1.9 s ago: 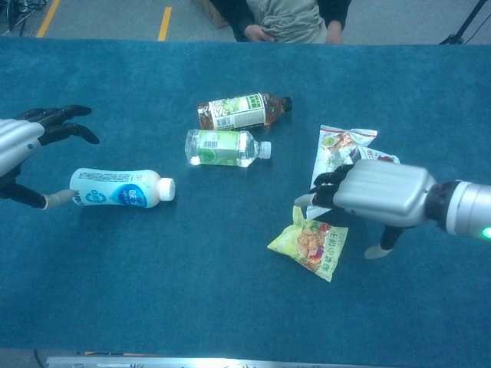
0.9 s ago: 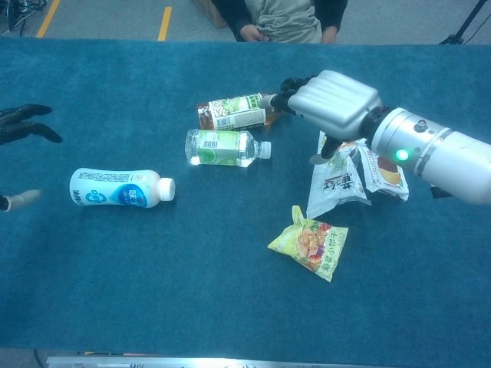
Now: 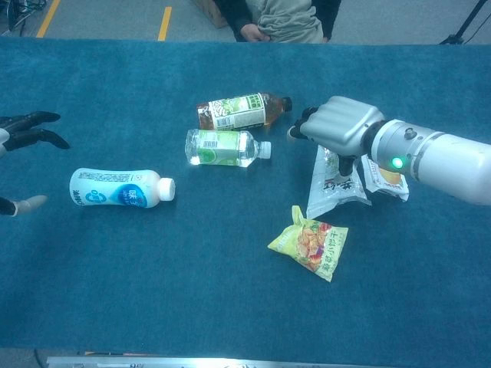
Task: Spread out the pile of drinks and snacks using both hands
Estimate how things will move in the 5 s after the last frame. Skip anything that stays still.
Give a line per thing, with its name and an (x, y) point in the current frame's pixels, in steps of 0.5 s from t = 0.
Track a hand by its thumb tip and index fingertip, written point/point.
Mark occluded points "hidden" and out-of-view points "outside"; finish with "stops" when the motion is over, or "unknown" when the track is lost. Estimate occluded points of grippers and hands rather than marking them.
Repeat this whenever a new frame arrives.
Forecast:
clear bottle with green label: (226, 148) (226, 148) (218, 149) (214, 149) (214, 149) (214, 149) (214, 149) (214, 149) (214, 149) (212, 151) (188, 145)
left robot hand: (47, 198)/(69, 147) (47, 197)/(69, 147) (41, 196)/(63, 146) (35, 194)/(56, 143) (41, 192)/(62, 141) (96, 186)/(127, 139) (170, 186)/(206, 141) (219, 179)/(257, 125) (232, 180)/(270, 140) (221, 187)/(249, 153) (187, 188)/(213, 158)
right robot hand: (343, 183)/(289, 136) (326, 189)/(277, 145) (299, 190)/(264, 158) (277, 189)/(234, 139) (307, 150)/(270, 96) (361, 115)/(329, 55) (430, 100)/(401, 31) (459, 102)/(433, 31) (460, 106)/(436, 38) (456, 108)/(431, 41) (453, 111)/(426, 43)

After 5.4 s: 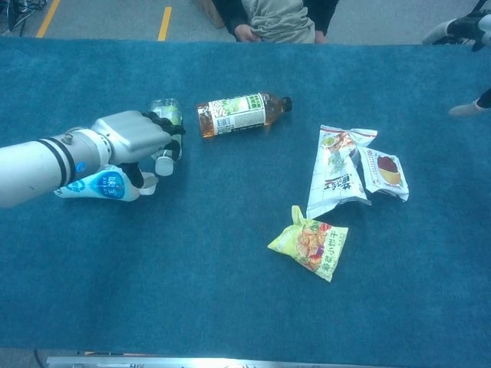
clear bottle with green label: (166, 136) (163, 136) (163, 136) (163, 136) (163, 136) (163, 136) (163, 136) (163, 136) (162, 136) (157, 135) (155, 135)
brown tea bottle: (242, 113) (242, 113) (242, 113) (242, 113) (242, 113) (242, 113) (242, 113) (242, 113) (226, 120) (207, 132) (194, 140)
left robot hand: (156, 180)/(176, 157) (158, 159)/(196, 119) (232, 133)/(245, 85) (268, 132)/(268, 93) (216, 118)/(222, 68) (158, 104)/(164, 45) (93, 102)/(97, 36) (70, 115)/(76, 48) (69, 125)/(76, 58) (72, 130)/(81, 64) (68, 130)/(75, 64)
right robot hand: (450, 113)/(423, 43) (450, 113)/(423, 43) (455, 121)/(428, 50) (451, 130)/(422, 61) (399, 132)/(361, 67) (345, 133)/(304, 73) (314, 130)/(278, 75) (290, 130)/(262, 79) (274, 147)/(246, 101) (261, 173)/(224, 124) (245, 189)/(201, 136)

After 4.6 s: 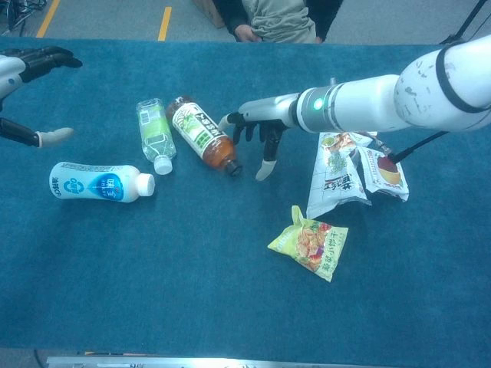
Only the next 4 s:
brown tea bottle: (203, 135) (194, 140) stops
yellow snack bag: (311, 243) (311, 243) (311, 243) (312, 243) (316, 240) (329, 230) (335, 224) stops
large white snack bag: (339, 169) (339, 169) (339, 169) (339, 169) (339, 169) (344, 159) (347, 152) stops
small white snack packet: (384, 173) (384, 173) (384, 173) (384, 173) (384, 173) (390, 170) (394, 167) stops
left robot hand: (73, 131)/(81, 65) (67, 131)/(74, 64) (65, 132)/(72, 65) (72, 137)/(80, 71) (73, 140)/(82, 75) (81, 143)/(90, 79) (84, 141)/(93, 76) (54, 132)/(66, 56) (18, 135)/(17, 45)
right robot hand: (258, 179)/(219, 128) (257, 189)/(209, 135) (310, 201)/(245, 146) (347, 253)/(268, 204) (357, 281)/(283, 233) (371, 273)/(304, 222) (366, 233)/(306, 172) (432, 163)/(387, 88) outside

